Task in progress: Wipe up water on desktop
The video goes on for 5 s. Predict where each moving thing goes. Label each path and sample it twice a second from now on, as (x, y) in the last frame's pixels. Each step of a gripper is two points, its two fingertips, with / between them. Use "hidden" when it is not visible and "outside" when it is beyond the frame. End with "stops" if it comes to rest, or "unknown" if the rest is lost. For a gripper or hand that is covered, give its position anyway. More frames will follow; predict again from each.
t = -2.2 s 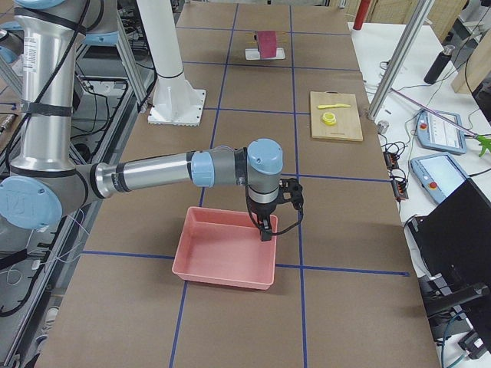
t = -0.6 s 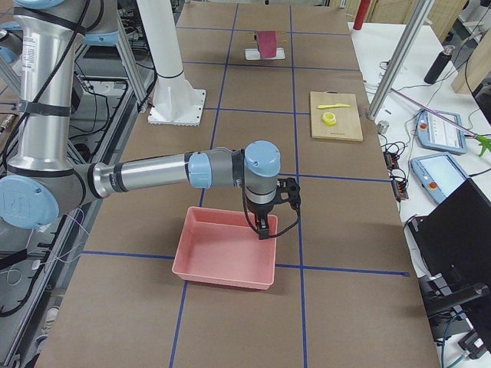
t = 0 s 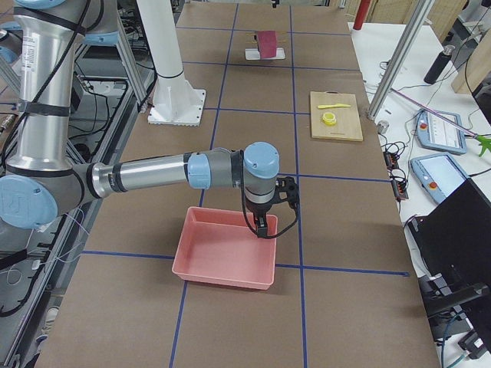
pink cloth: (266, 44) (266, 44) (266, 44) (266, 44) (266, 44) (267, 43) (269, 41) (270, 40) (279, 54) (288, 69) (289, 78)
robot's left gripper: (276, 8)/(273, 11) (273, 21)/(273, 24) (270, 29)/(271, 32) (269, 32)/(269, 34) (268, 33)/(268, 36) (268, 34)/(268, 36) (268, 34)/(268, 34) (272, 31)/(272, 31) (286, 35)/(286, 35) (290, 56)/(291, 56) (291, 66)/(292, 66)
robot's right gripper: (256, 208)/(260, 233) (256, 207)/(261, 232) (255, 205)/(261, 230) (254, 205)/(261, 230) (254, 206)/(260, 230) (254, 206)/(260, 231) (253, 206)/(259, 231) (258, 188)/(266, 212) (266, 142)/(274, 163) (269, 97)/(276, 116) (261, 77)/(270, 92)

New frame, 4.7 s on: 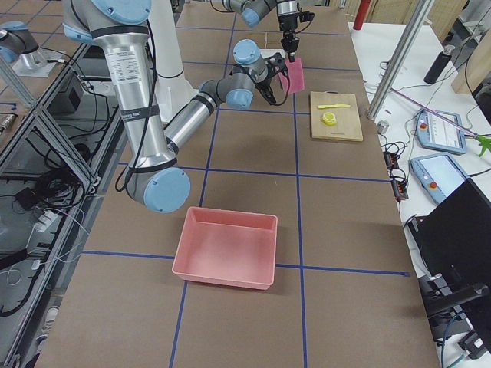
pink cloth: (292, 76) (287, 80) (281, 82) (278, 83) (274, 85) (269, 92) (254, 107) (246, 126) (239, 145) (237, 150) (241, 138)
robot's left gripper: (292, 64)/(292, 64) (289, 69)/(289, 69) (283, 70)/(283, 70) (276, 73)/(276, 73) (274, 74)/(274, 74) (273, 66)/(277, 66) (278, 44)/(287, 41) (282, 40)/(291, 37) (283, 39)/(292, 36) (285, 36)/(294, 34) (291, 26)/(297, 26)
robot's right gripper: (265, 85)/(273, 102) (259, 73)/(268, 88) (260, 73)/(268, 88) (262, 75)/(270, 89) (266, 80)/(268, 85) (265, 85)/(266, 86) (250, 102)/(250, 103) (235, 111)/(235, 112) (235, 146)/(235, 147) (238, 152)/(238, 153) (242, 127)/(241, 128)

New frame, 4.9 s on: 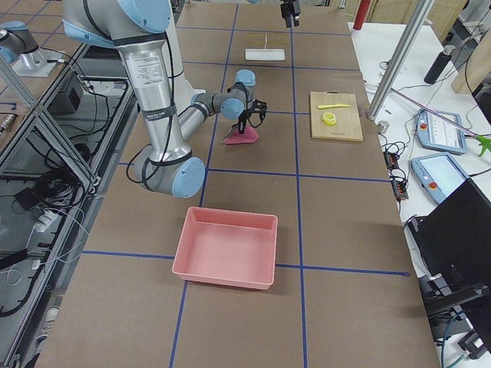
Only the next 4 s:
pink cloth: (241, 135) (241, 146) (242, 158) (240, 181) (234, 214) (229, 245) (227, 254) stops
robot's left gripper: (289, 29)/(296, 28) (293, 16)/(296, 18) (290, 9)/(292, 13) (291, 11)/(291, 15) (291, 13)/(291, 17) (290, 13)/(291, 18) (288, 10)/(286, 16) (276, 4)/(272, 10) outside/(269, 5)
robot's right gripper: (242, 132)/(242, 133) (243, 134)/(243, 135) (242, 158)/(242, 159) (244, 168)/(244, 169) (233, 209)/(233, 210) (224, 223)/(225, 235) (229, 217)/(232, 242) (239, 218)/(244, 244) (241, 221)/(247, 247)

